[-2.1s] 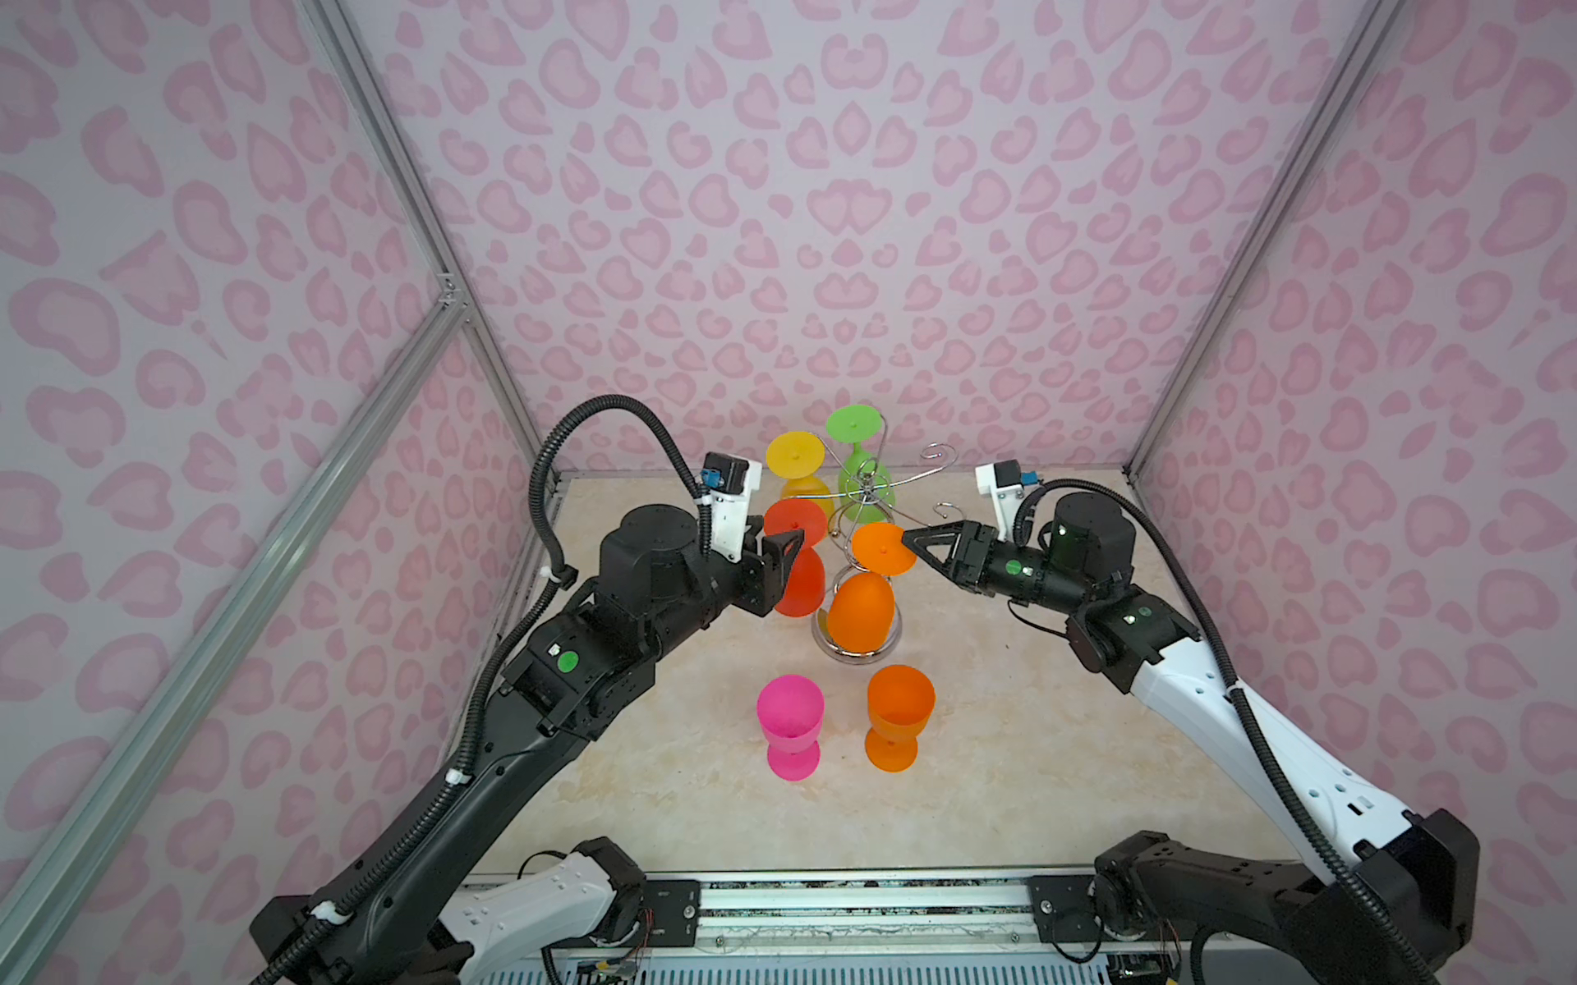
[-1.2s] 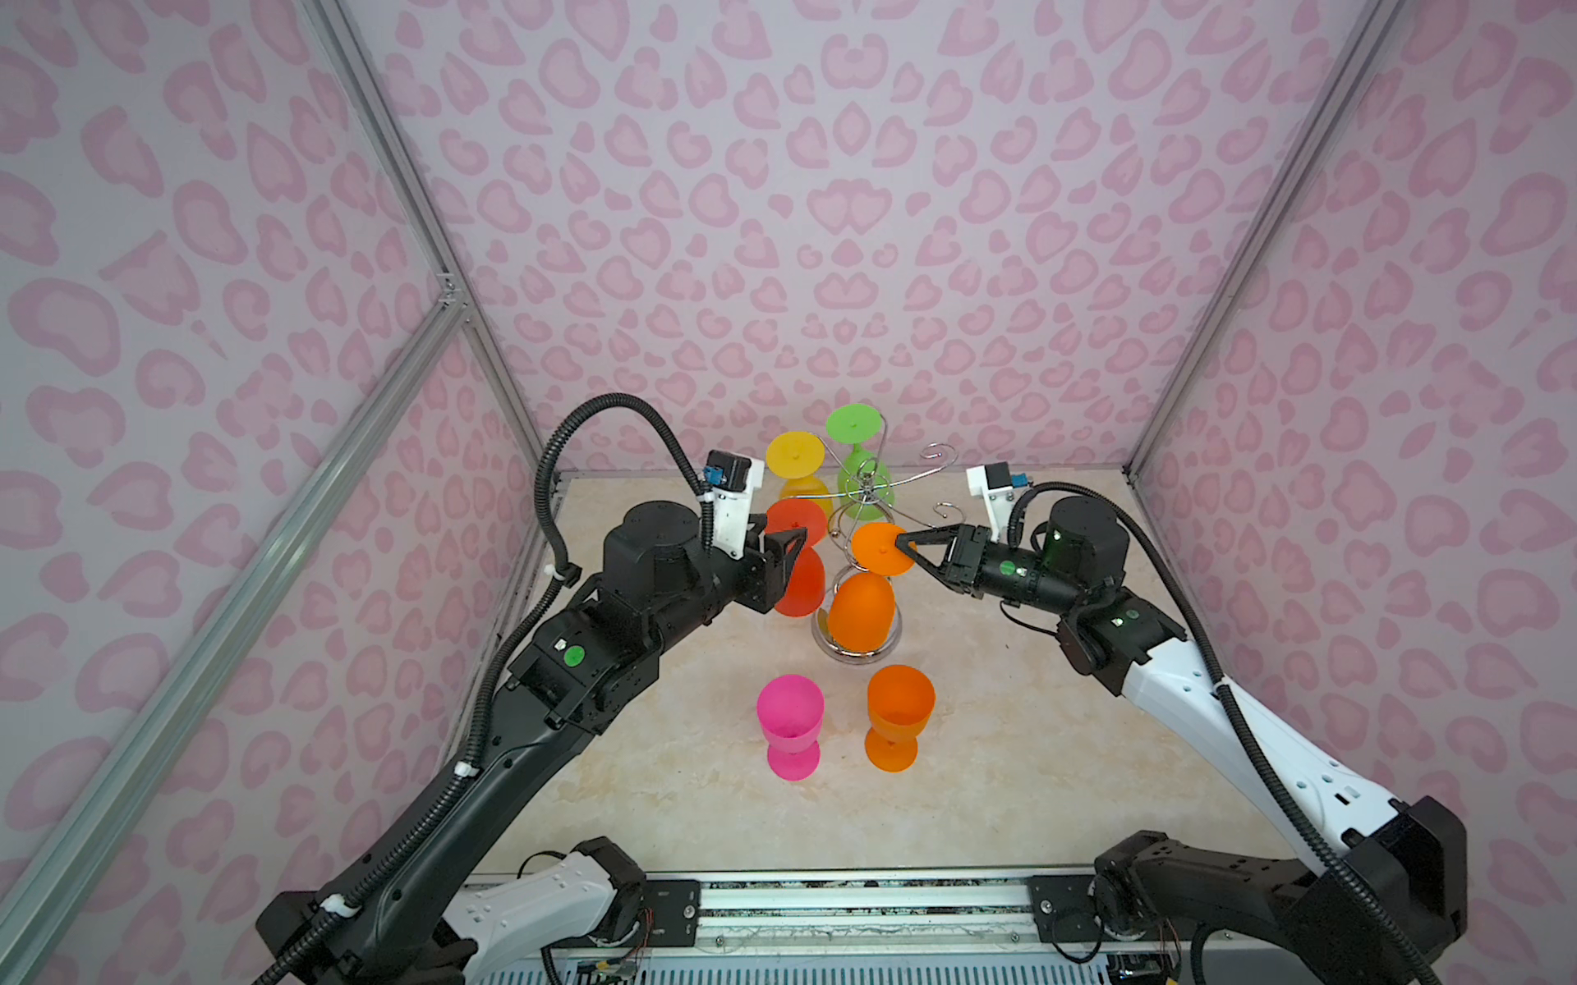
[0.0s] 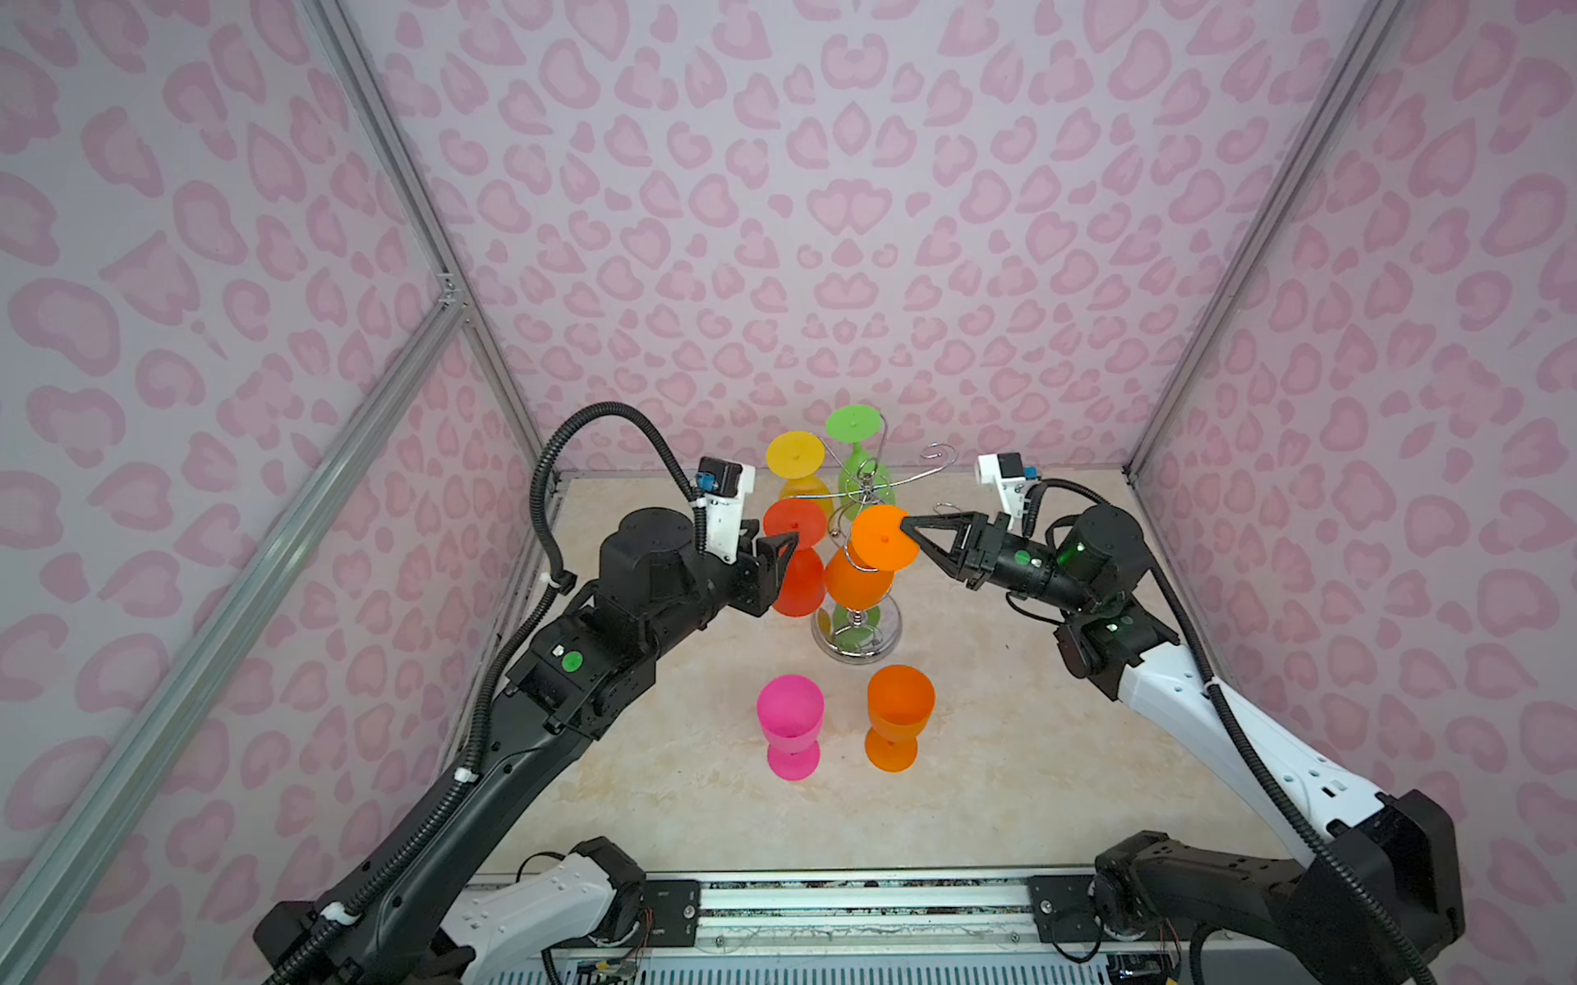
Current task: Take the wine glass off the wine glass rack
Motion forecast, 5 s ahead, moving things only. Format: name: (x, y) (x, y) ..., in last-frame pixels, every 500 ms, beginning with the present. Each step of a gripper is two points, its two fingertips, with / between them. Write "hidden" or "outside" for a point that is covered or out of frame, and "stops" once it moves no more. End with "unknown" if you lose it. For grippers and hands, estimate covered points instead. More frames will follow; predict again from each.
orange wine glass: (867, 561) (872, 574) (862, 581) (858, 567) (870, 556) (911, 551) (979, 539) (1029, 490) (975, 427) (917, 417) (886, 426)
robot's left gripper: (760, 524)/(796, 536) (756, 523)/(792, 535) (753, 525)/(789, 537) (748, 532)/(783, 543) (745, 535)/(780, 546) (746, 535)/(781, 546) (751, 530)/(786, 541) (778, 514)/(813, 527) (819, 469)/(839, 486) (814, 457)/(831, 480) (815, 445)/(830, 469)
robot's right gripper: (902, 524)/(902, 524) (898, 536)/(898, 536) (876, 540)/(876, 540) (866, 528)/(866, 528) (879, 516)/(880, 516) (924, 513)/(924, 513) (1005, 504)/(1005, 505) (1073, 471)/(1073, 471) (1064, 403)/(1063, 403) (1000, 405)/(1000, 405) (970, 416)/(969, 416)

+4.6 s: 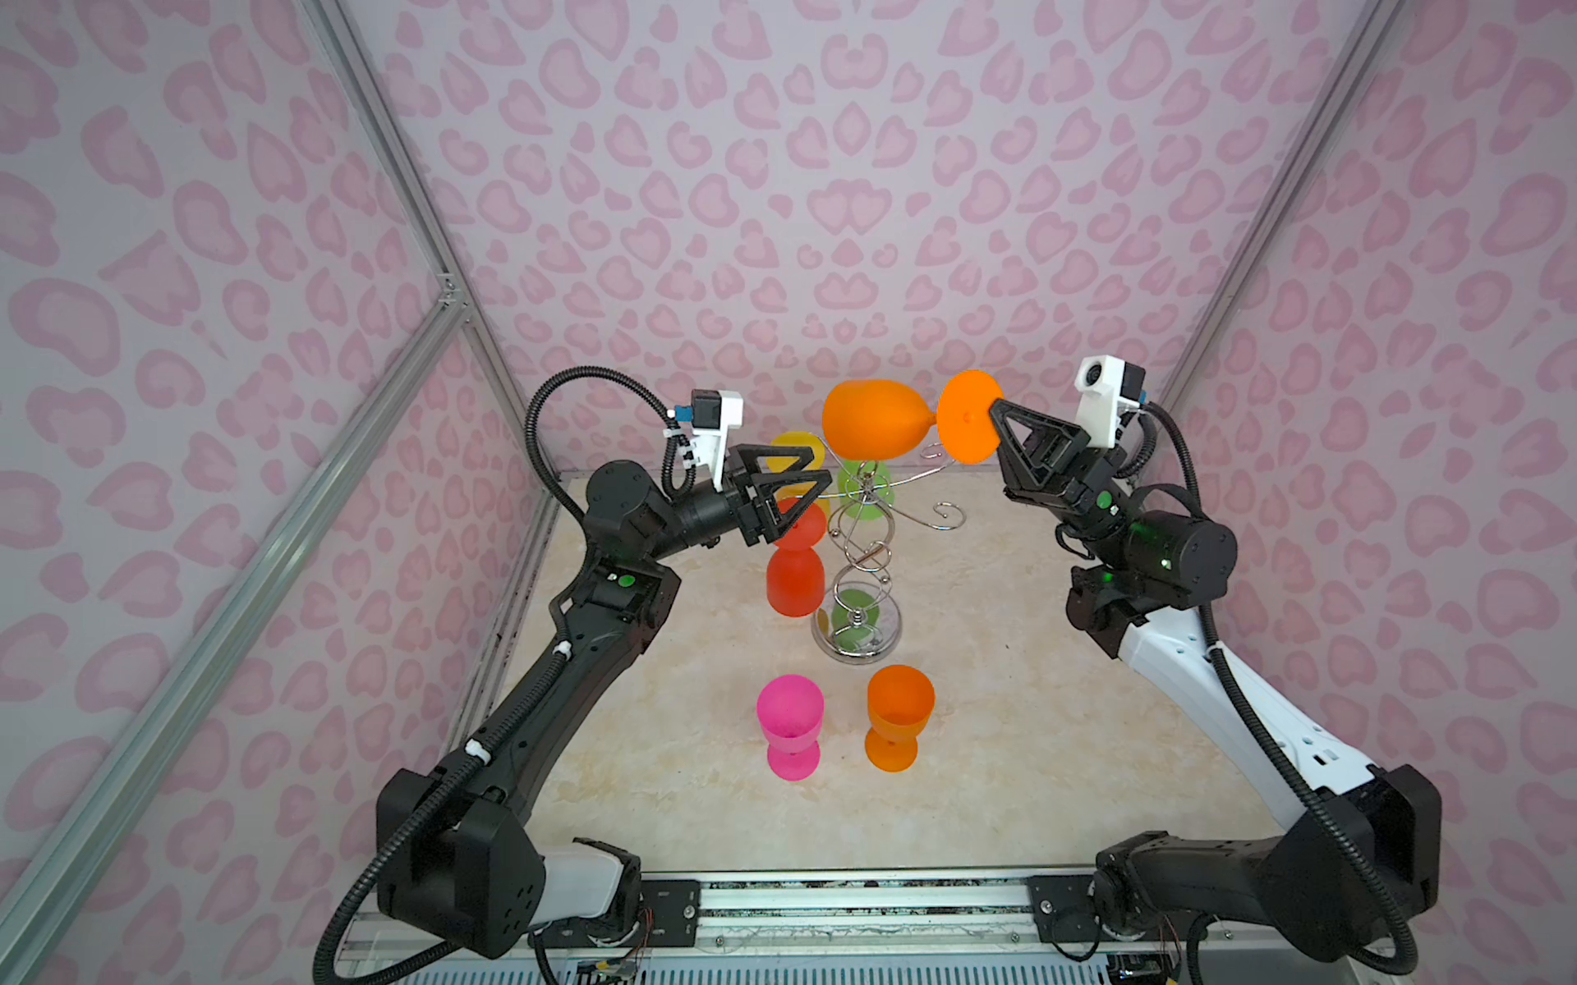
orange wine glass: (904, 419) (879, 429) (872, 431) (866, 432) (853, 436) (807, 466) (729, 539) (667, 614) (687, 643) (701, 664) (700, 676)
robot's left gripper: (813, 453)/(829, 477) (817, 443)/(829, 467) (822, 454)/(825, 467) (823, 464)/(823, 469) (814, 470)/(814, 472) (776, 496)/(777, 498) (711, 592)/(713, 594) (663, 652)/(666, 654) (691, 662)/(694, 663) (711, 666)/(713, 666) (719, 679)/(721, 680)
robot's right gripper: (993, 406)/(992, 406) (963, 416)/(962, 416) (961, 407)/(961, 408) (965, 399)/(960, 400) (969, 403)/(950, 408) (994, 406)/(973, 412) (995, 428)/(985, 436) (988, 438)/(982, 447) (980, 450)/(976, 459) (973, 466)/(973, 475) (977, 482)/(982, 491)

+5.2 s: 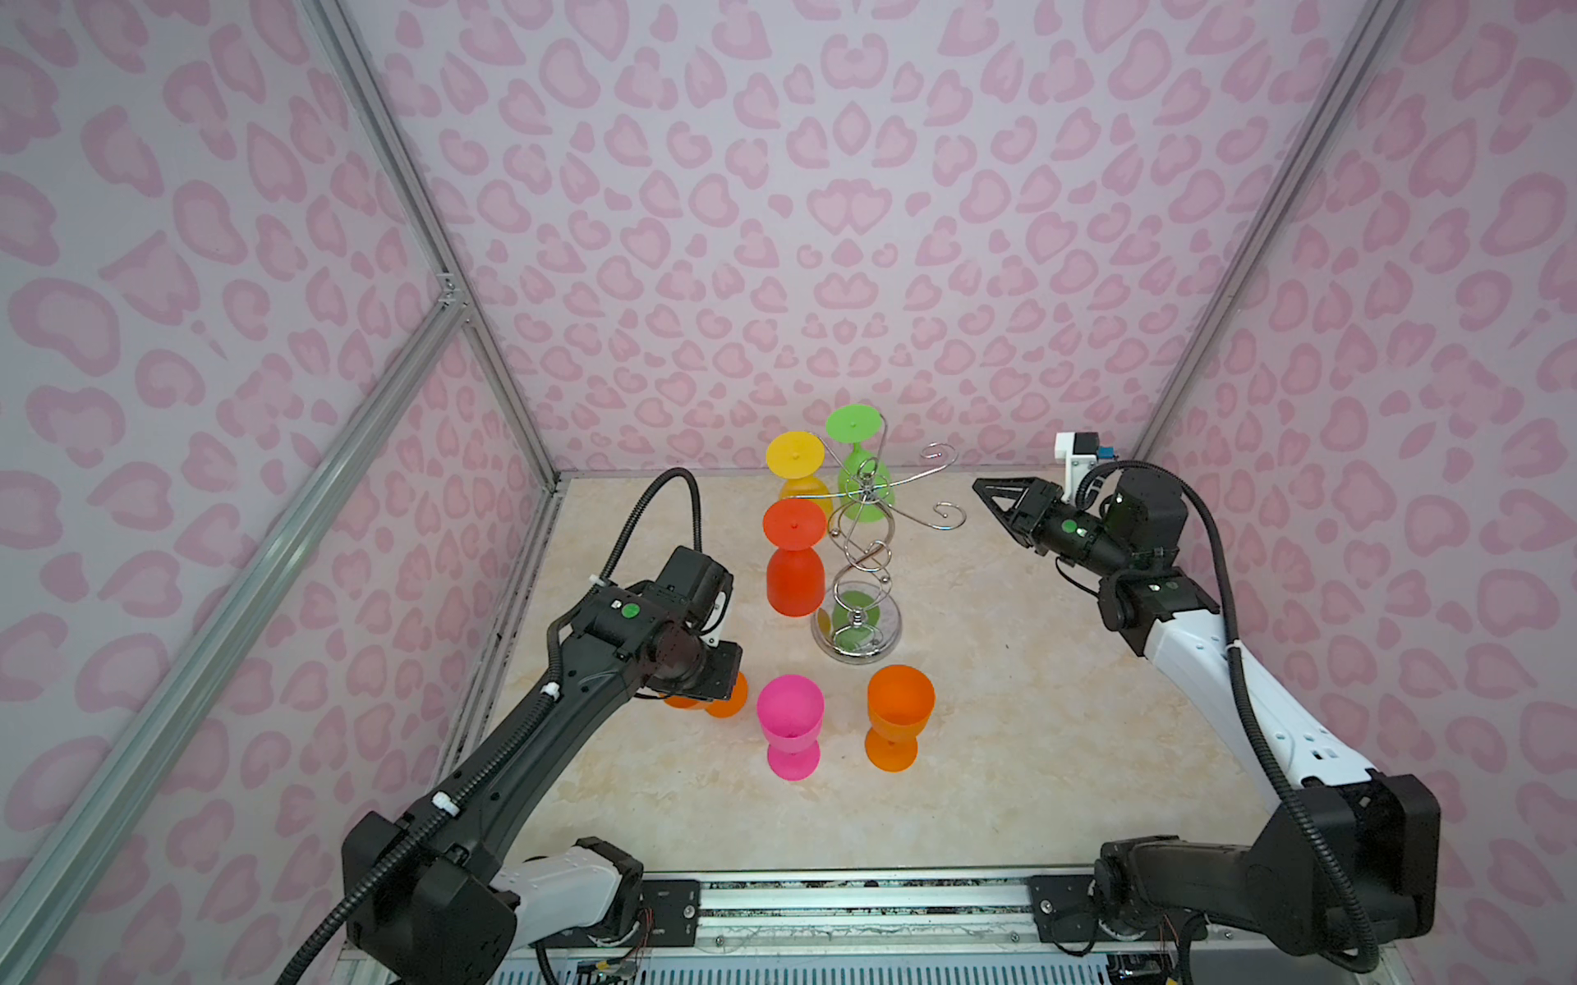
robot's left gripper: (720, 683)/(723, 683) (722, 692)/(724, 692) (717, 696)/(726, 698) (716, 672)/(737, 677) (725, 587)/(751, 588) (749, 536)/(779, 528) (757, 535)/(780, 523) (777, 528)/(790, 520) stops

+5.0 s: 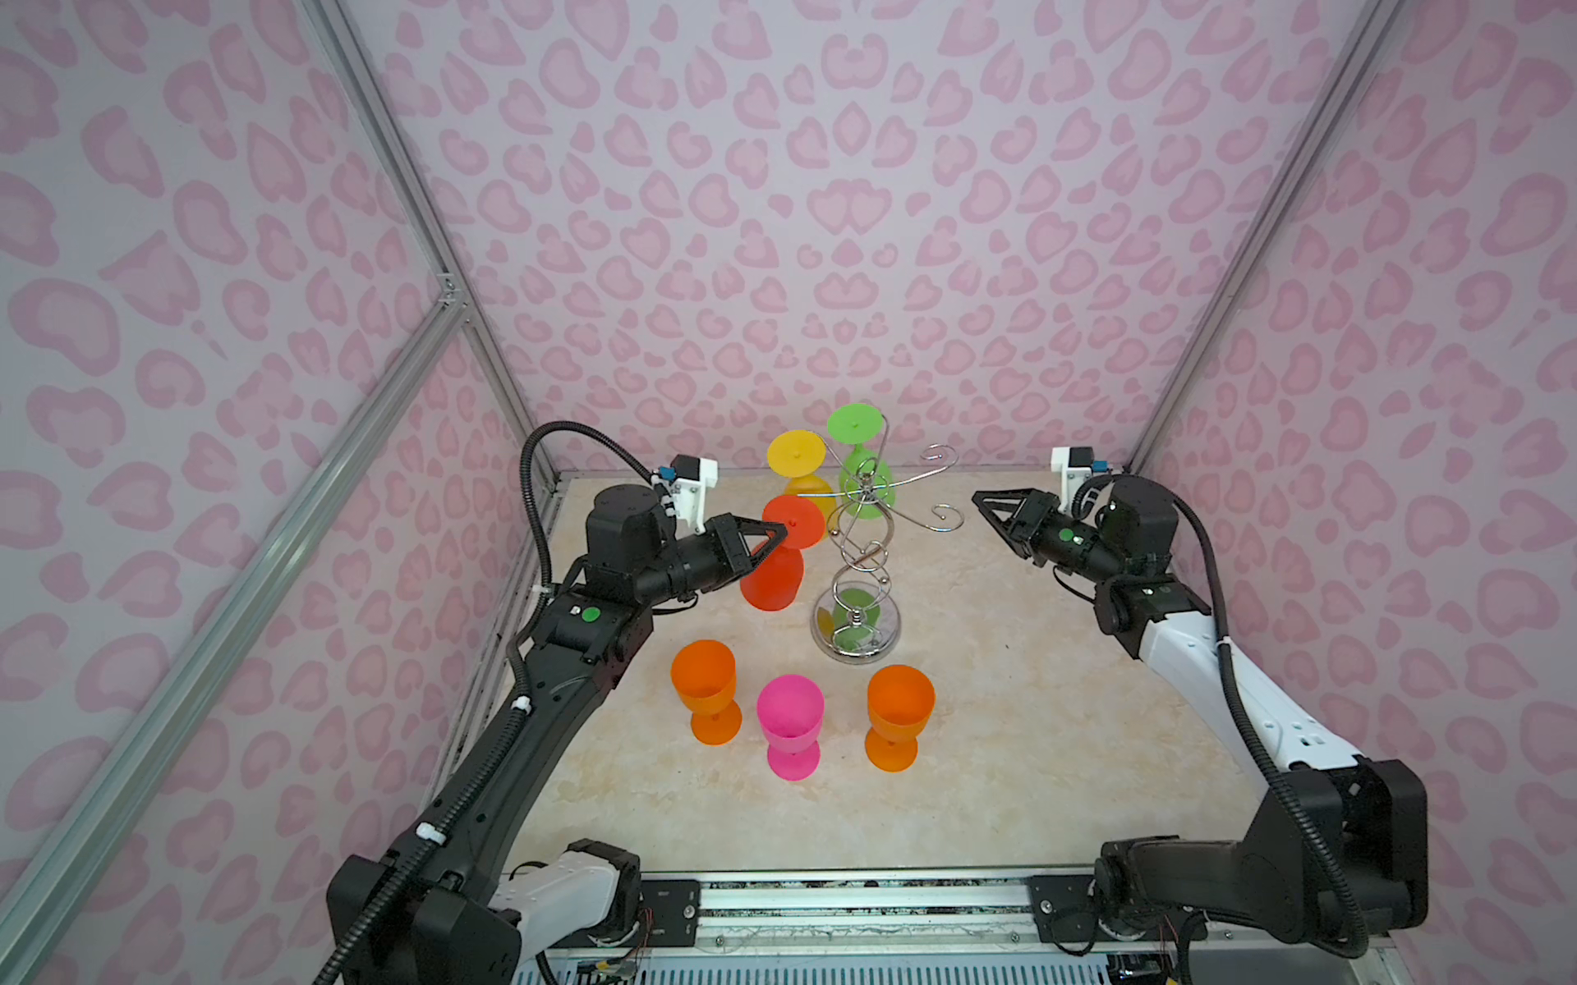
red wine glass: (779, 557) (776, 534) (774, 534) (779, 524) (781, 521) (786, 527) (790, 545) (795, 563) (766, 558) (789, 495) (851, 429)
robot's left gripper: (780, 532)/(785, 529) (780, 530)/(782, 529) (775, 526)/(776, 525) (771, 514)/(772, 512) (773, 507)/(774, 505) (789, 508)/(790, 506) (801, 523)/(802, 522) (794, 551)/(795, 550) (762, 572)/(764, 572) (756, 528)/(757, 529) (804, 449)/(803, 449)
robot's right gripper: (975, 495)/(980, 505) (975, 498)/(980, 507) (978, 495)/(982, 505) (981, 494)/(986, 504) (985, 497)/(990, 507) (987, 498)/(990, 508) (987, 497)/(991, 507) (987, 497)/(991, 507) (991, 494)/(994, 503) (1015, 475)/(1019, 482) (1037, 448)/(1039, 450)

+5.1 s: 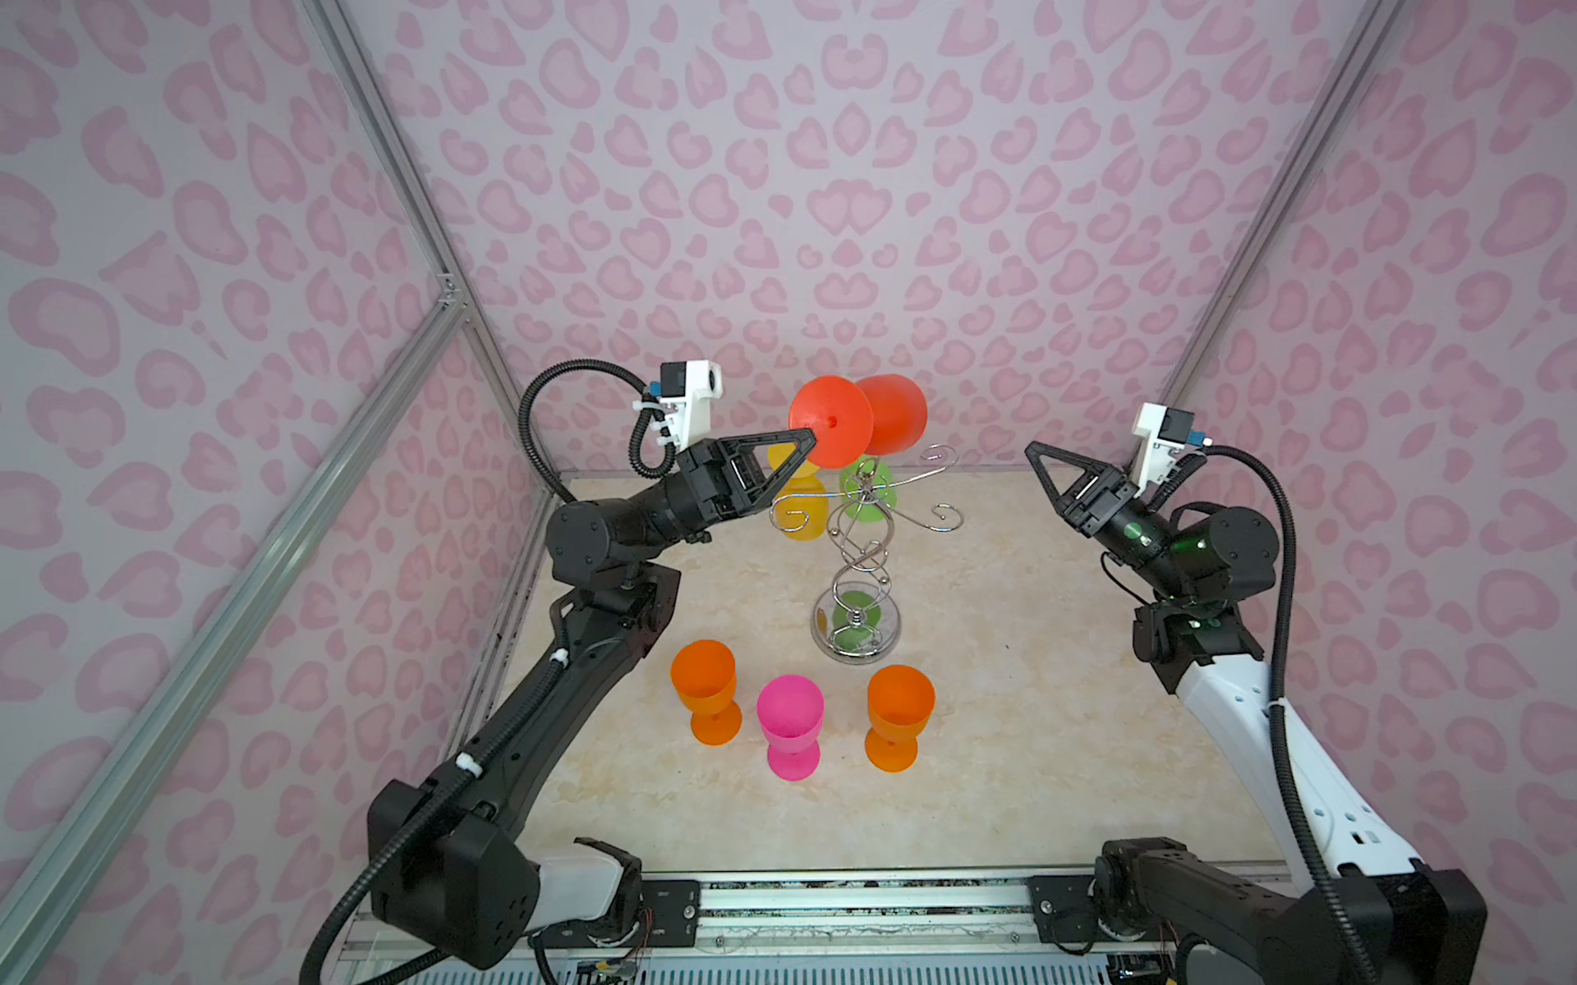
red wine glass: (865, 416) (922, 421) (939, 424) (943, 426) (953, 423) (961, 421) (971, 431) (1005, 420) (1053, 448) (1013, 558) (988, 627)
robot's left gripper: (812, 437)/(811, 437) (855, 431)/(853, 430) (869, 432)/(866, 431) (874, 435)/(871, 434) (881, 421)/(879, 420) (882, 407)/(878, 405) (884, 416)/(873, 410) (897, 437)/(869, 421) (885, 452)/(865, 446) (806, 440)/(813, 444) (787, 453)/(806, 453)
robot's right gripper: (1030, 446)/(1029, 447) (1007, 450)/(1002, 445) (997, 457)/(996, 453) (1002, 448)/(1004, 444) (1008, 449)/(1005, 442) (1013, 450)/(1011, 446) (1025, 457)/(1024, 457) (1047, 443)/(1047, 442) (1081, 452)/(1081, 452) (1010, 559)/(1010, 559) (963, 628)/(964, 628)

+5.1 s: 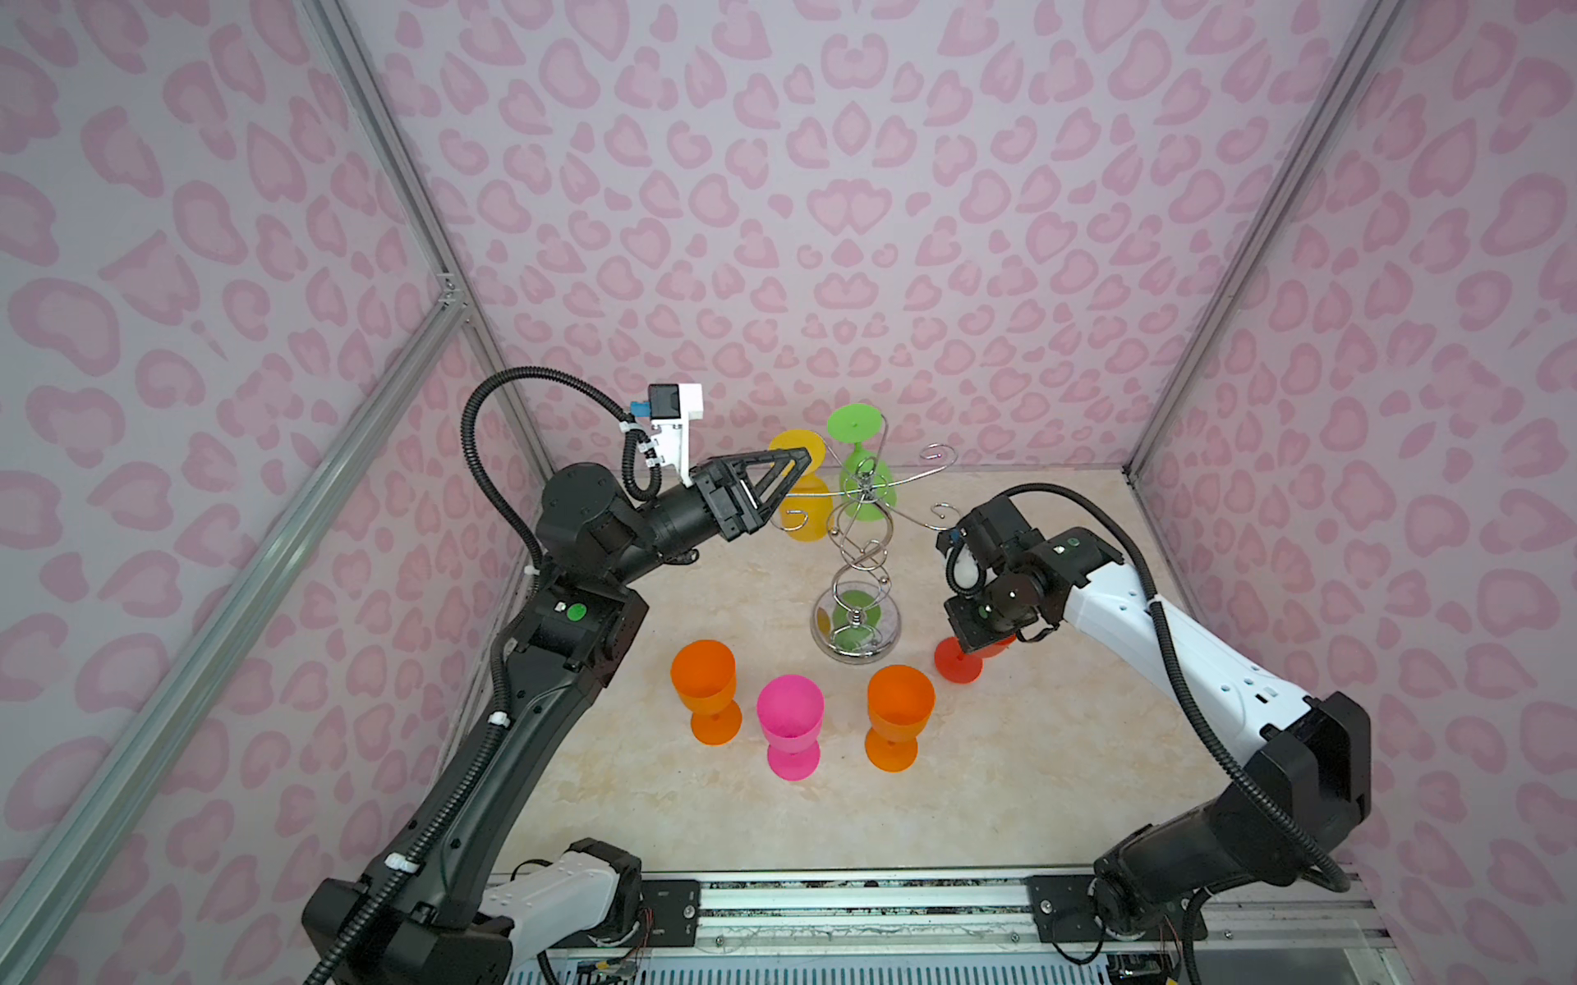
robot's left gripper: (786, 454)/(806, 455) (784, 456)/(805, 457) (784, 456)/(805, 457) (763, 449)/(786, 443) (741, 448)/(763, 431) (759, 462)/(776, 443) (774, 469)/(786, 453) stops
robot's right gripper: (961, 632)/(961, 631) (955, 640)/(956, 640) (952, 640)/(963, 636) (975, 618)/(988, 614) (1018, 588)/(1032, 587) (1057, 561)/(1074, 562) stops

